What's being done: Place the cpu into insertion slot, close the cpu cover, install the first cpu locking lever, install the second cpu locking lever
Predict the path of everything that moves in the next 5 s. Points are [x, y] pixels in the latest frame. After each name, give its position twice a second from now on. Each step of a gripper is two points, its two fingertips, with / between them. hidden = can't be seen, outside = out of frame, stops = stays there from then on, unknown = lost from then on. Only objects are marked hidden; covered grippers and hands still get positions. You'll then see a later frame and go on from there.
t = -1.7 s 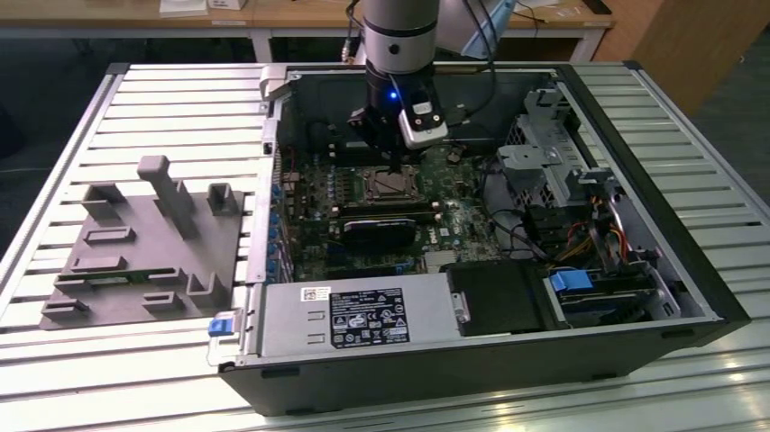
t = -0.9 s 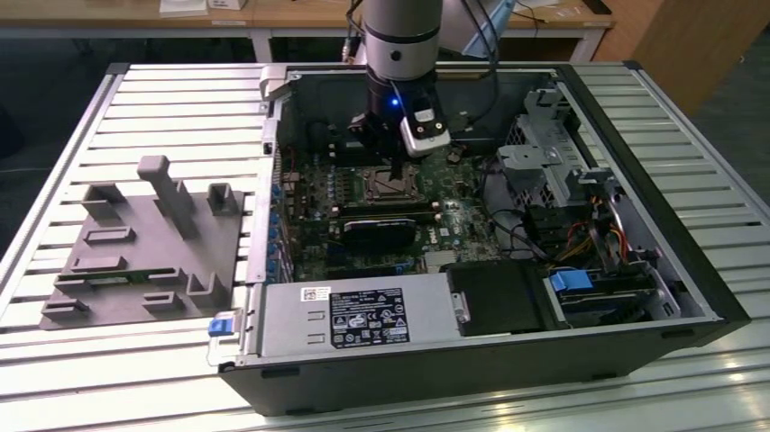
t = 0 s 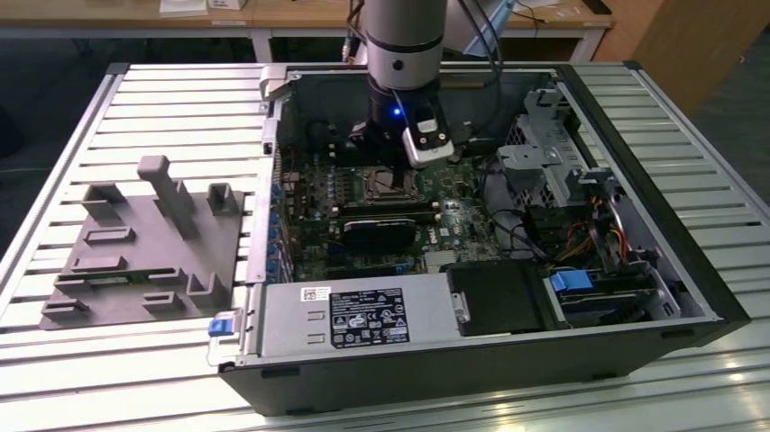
gripper: [398, 188]/[398, 188] [399, 191]/[398, 191] [396, 192]/[396, 192] [391, 191]/[391, 191] [390, 189]/[390, 189] [390, 191]/[390, 191] [388, 193]/[388, 193] [385, 195]/[385, 195] [384, 197]/[384, 197] stops

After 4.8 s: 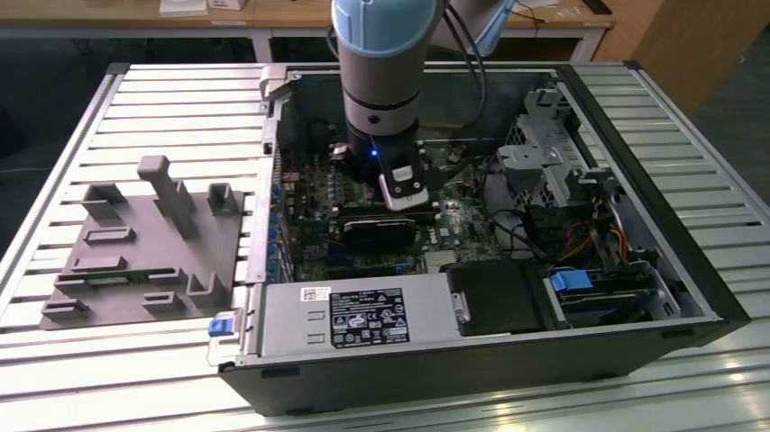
gripper: [380, 199]/[380, 199] [377, 201]/[377, 201] [374, 203]/[374, 203] [371, 203]/[371, 203] [370, 202]/[369, 202] [369, 201]/[369, 201] [368, 202]/[368, 202] [367, 202]/[367, 202] [364, 202]/[364, 202] stops

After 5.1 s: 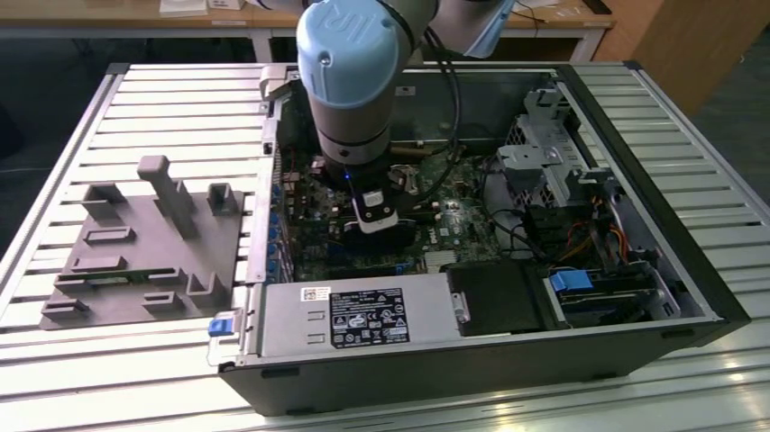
gripper: [361, 205]/[360, 205] [361, 207]/[361, 207] [361, 204]/[361, 204] [361, 200]/[361, 200] [364, 199]/[364, 199] [374, 199]/[374, 199] [384, 198]/[384, 198] [388, 197]/[388, 197] [389, 193]/[389, 193] stops

